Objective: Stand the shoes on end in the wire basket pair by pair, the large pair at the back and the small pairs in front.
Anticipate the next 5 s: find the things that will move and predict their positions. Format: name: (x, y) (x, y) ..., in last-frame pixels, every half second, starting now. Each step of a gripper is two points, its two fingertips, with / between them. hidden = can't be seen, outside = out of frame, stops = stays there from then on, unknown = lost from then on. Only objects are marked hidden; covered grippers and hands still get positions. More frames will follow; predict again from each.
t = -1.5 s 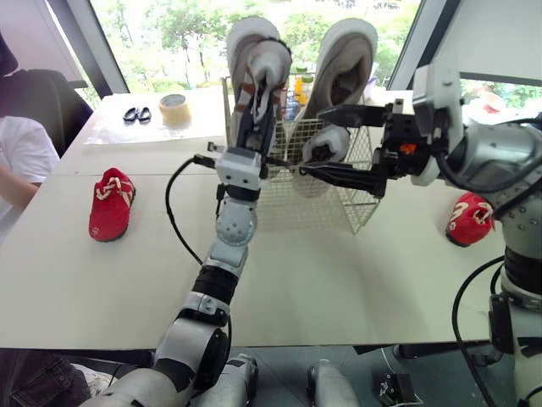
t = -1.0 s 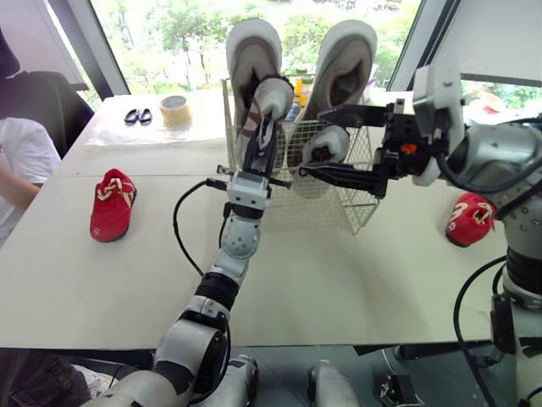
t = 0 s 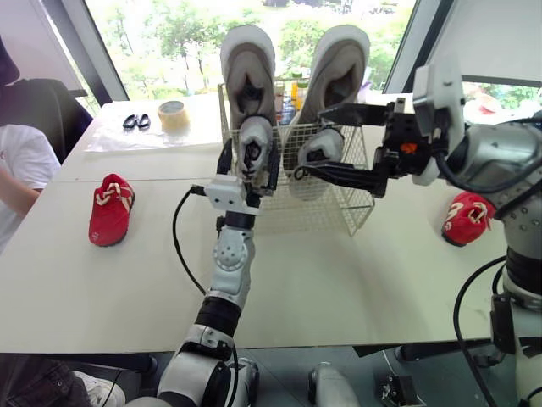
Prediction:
small red sneaker: (467, 219) (466, 218) (465, 218) (465, 216) (462, 215) (463, 215) (487, 96) (341, 111) (283, 158) (279, 152) (282, 130)
small red sneaker: (111, 211) (110, 211) (108, 211) (106, 211) (103, 213) (103, 213) (99, 216) (102, 213) stops
left gripper: (230, 138)/(275, 141) (232, 135)/(267, 143) (233, 132)/(259, 146) (239, 154)/(255, 179) (251, 165)/(266, 193) (256, 165)/(272, 194) (258, 152)/(275, 179) (244, 140)/(259, 163) (236, 138)/(252, 159) (236, 135)/(249, 142) (238, 128)/(249, 125)
right gripper: (318, 114)/(300, 168) (317, 117)/(300, 170) (317, 120)/(301, 171) (422, 154)/(396, 175) (467, 196)/(439, 209) (465, 206)/(444, 222) (489, 116)/(475, 122) (374, 125)/(369, 142) (326, 159)/(324, 178) (341, 145)/(329, 179) (350, 120)/(331, 158)

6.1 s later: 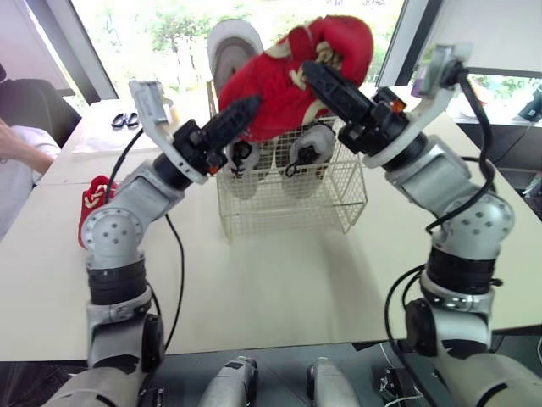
small red sneaker: (295, 78) (325, 148) (320, 172) (325, 187) (339, 181) (336, 183) (340, 183) (344, 182) stops
small red sneaker: (100, 214) (100, 214) (103, 212) (103, 212) (103, 212) (103, 212) (103, 212) (103, 212) (103, 212) (97, 209) (132, 92)
left gripper: (250, 103)/(260, 98) (240, 140)/(253, 149) (246, 143)/(261, 157) (249, 146)/(264, 161) (246, 150)/(264, 167) (231, 152)/(248, 167) (169, 152)/(182, 160) (108, 152)/(116, 153) (107, 185)/(116, 189) (104, 190)/(113, 203) (119, 70)/(130, 66)
right gripper: (319, 70)/(304, 64) (336, 134)/(323, 153) (324, 159)/(315, 178) (331, 176)/(324, 195) (342, 166)/(334, 194) (337, 153)/(328, 194) (327, 124)/(319, 174) (318, 96)/(309, 154) (315, 98)/(305, 158) (321, 100)/(310, 160) (321, 103)/(310, 160)

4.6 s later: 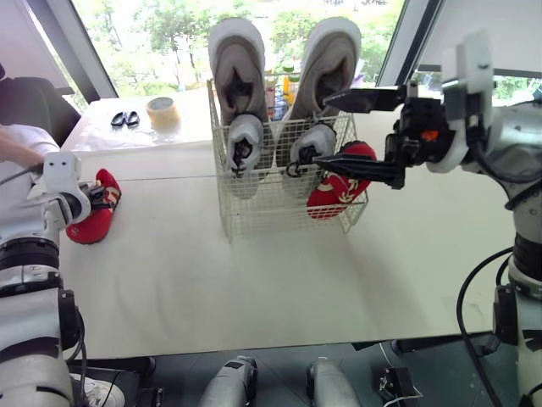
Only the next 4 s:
small white sneaker: (244, 157) (249, 156) (250, 156) (254, 155) (253, 155) (255, 155) (260, 155) stops
small red sneaker: (342, 181) (346, 181) (346, 182) (349, 182) (349, 182) (351, 183) stops
small red sneaker: (95, 209) (138, 88) (172, 77) (215, 98) (249, 142) (263, 159) (264, 154) (275, 176) (278, 187)
left gripper: (103, 190)/(112, 205) (125, 66)/(137, 62) (158, 57)/(174, 52) (199, 91)/(219, 83) (239, 139)/(258, 134) (256, 160)/(275, 157) (258, 157)/(276, 154) (258, 165)/(299, 172) (239, 158)/(288, 183)
right gripper: (323, 101)/(312, 160) (321, 104)/(310, 161) (319, 110)/(310, 165) (315, 115)/(308, 169) (313, 124)/(307, 177) (313, 127)/(307, 180) (313, 126)/(306, 178) (317, 124)/(307, 176) (318, 121)/(309, 175)

